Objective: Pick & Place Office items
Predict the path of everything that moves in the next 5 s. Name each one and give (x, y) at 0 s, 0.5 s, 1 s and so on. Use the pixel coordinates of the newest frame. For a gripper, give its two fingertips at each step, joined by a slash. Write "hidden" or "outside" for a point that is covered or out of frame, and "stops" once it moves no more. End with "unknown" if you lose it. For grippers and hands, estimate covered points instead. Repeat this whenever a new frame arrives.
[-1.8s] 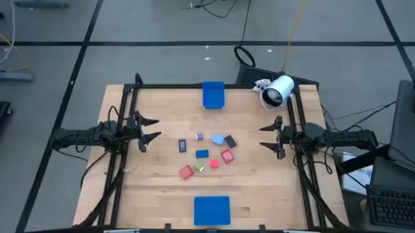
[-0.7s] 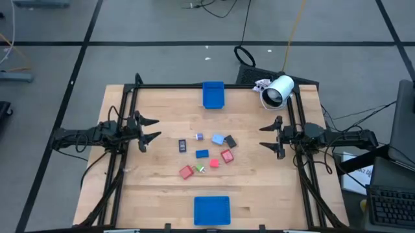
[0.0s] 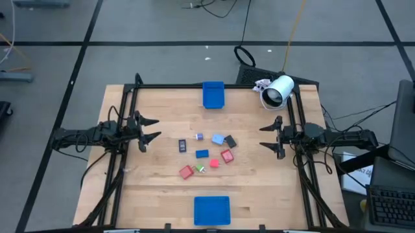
robot's right gripper: (258, 145)/(258, 133) (258, 145)/(258, 133) (258, 145)/(258, 133) (258, 145)/(258, 133) (260, 138)/(258, 131) (259, 130)/(259, 125) (248, 138)/(249, 131) (226, 146)/(231, 136) (228, 141)/(235, 132) (231, 144)/(237, 136) (231, 145)/(236, 138)

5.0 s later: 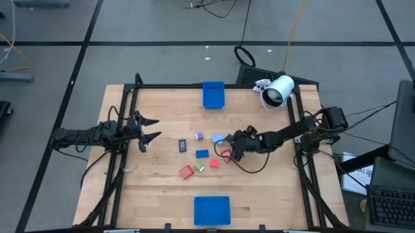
black rectangular case: (230, 141) (230, 141) (229, 135) (221, 139) (213, 141) (207, 141) (207, 141) (207, 141) (208, 141) (208, 140) (204, 152)
robot's left gripper: (159, 121)/(162, 132) (159, 121)/(162, 132) (159, 121)/(162, 132) (159, 121)/(158, 130) (166, 126)/(166, 129) (176, 131)/(176, 136) (196, 139)/(198, 147) (207, 138)/(210, 146) (208, 140)/(209, 143) (207, 139)/(208, 141) (202, 149)/(202, 151)
robot's right gripper: (231, 145)/(236, 138) (231, 145)/(234, 140) (230, 140)/(232, 134) (223, 144)/(224, 137) (214, 149)/(214, 142) (210, 144)/(211, 137) (210, 144)/(211, 137) (211, 144)/(212, 137) (211, 144)/(212, 137) (212, 142)/(215, 134) (231, 137)/(233, 128)

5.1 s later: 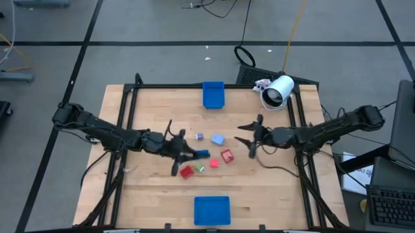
black rectangular case: (203, 155) (197, 182) (203, 201) (209, 216) (212, 213) (213, 211) (207, 212) stops
robot's left gripper: (200, 156)/(200, 159) (192, 182)/(190, 185) (193, 202)/(191, 205) (208, 213)/(206, 216) (210, 211)/(209, 213) (211, 211)/(210, 214) (211, 207)/(210, 211) (213, 202)/(213, 204) (203, 191)/(203, 192) (189, 166)/(189, 167) (186, 161)/(186, 162)
robot's right gripper: (235, 136)/(238, 128) (247, 134)/(249, 127) (247, 135)/(249, 127) (247, 135)/(249, 127) (247, 135)/(249, 127) (247, 135)/(249, 127) (247, 135)/(249, 127) (247, 135)/(249, 127) (247, 135)/(249, 127) (247, 135)/(249, 127) (252, 136)/(254, 128)

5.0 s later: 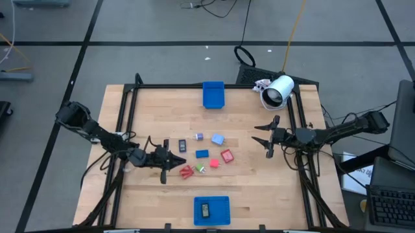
robot's left gripper: (186, 161)/(186, 162) (183, 151)/(183, 151) (181, 144)/(181, 145) (188, 144)/(191, 148) (178, 144)/(186, 148) (181, 146)/(187, 148) (176, 147)/(182, 149) (170, 147)/(176, 149) (173, 146)/(178, 148) stops

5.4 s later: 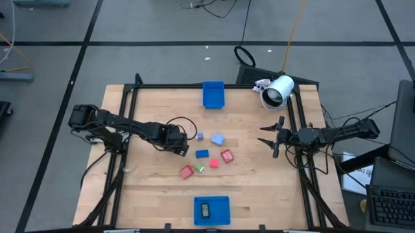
robot's left gripper: (170, 145)/(178, 148) (165, 144)/(174, 147) (165, 144)/(176, 149) (167, 146)/(177, 150) (169, 148)/(176, 151) (172, 145)/(178, 149) (176, 134)/(181, 138) (176, 134)/(181, 138) (184, 138)/(185, 143) (179, 134)/(179, 138) (178, 140)/(177, 146)
robot's right gripper: (258, 138)/(260, 129) (258, 138)/(260, 129) (258, 138)/(260, 129) (258, 138)/(260, 129) (258, 138)/(260, 129) (258, 138)/(260, 129) (258, 138)/(260, 129) (258, 138)/(260, 129) (258, 138)/(260, 129) (258, 137)/(260, 129) (260, 149)/(259, 139)

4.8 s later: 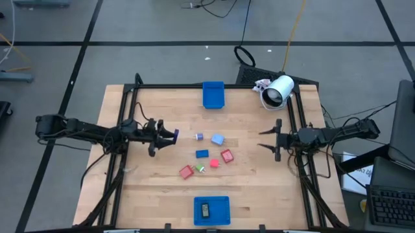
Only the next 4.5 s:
navy rectangular case: (175, 137) (176, 142) (184, 141) (198, 153) (200, 160) (200, 160) (201, 161) (202, 161) (214, 161) (226, 161)
robot's left gripper: (177, 137)/(176, 142) (178, 141)/(177, 148) (184, 139)/(183, 146) (199, 154)/(198, 160) (199, 159)/(198, 164) (199, 159)/(198, 164) (199, 160)/(198, 165) (194, 159)/(191, 167) (181, 141)/(178, 155) (162, 128)/(162, 142)
robot's right gripper: (258, 144)/(259, 134) (262, 147)/(260, 138) (253, 140)/(253, 132) (231, 148)/(232, 138) (209, 162)/(208, 153) (202, 165)/(201, 157) (202, 164)/(202, 161) (205, 161)/(204, 159) (220, 157)/(220, 154) (232, 160)/(231, 157)

